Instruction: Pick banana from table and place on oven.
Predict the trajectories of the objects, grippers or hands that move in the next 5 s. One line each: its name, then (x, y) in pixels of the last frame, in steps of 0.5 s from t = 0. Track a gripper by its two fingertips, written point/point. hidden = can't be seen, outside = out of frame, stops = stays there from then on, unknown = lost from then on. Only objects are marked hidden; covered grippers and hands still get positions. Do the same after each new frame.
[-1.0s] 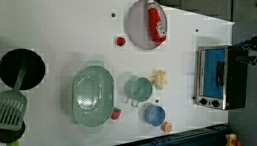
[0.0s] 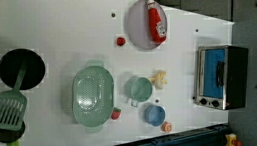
plush peeled banana: (159, 80) (159, 80) (159, 80) (159, 80) (159, 80) (161, 78) (186, 75) (229, 70) (249, 72) (248, 74) (245, 75)
robot gripper: outside (205, 77)/(216, 94) (179, 77)/(189, 91) (162, 79)/(172, 91) (150, 80)/(158, 88) (153, 80)/(159, 85) (179, 76)/(185, 82) (223, 71)/(230, 78) (246, 71)/(252, 77) (247, 73)/(253, 79) (244, 74)/(251, 81)

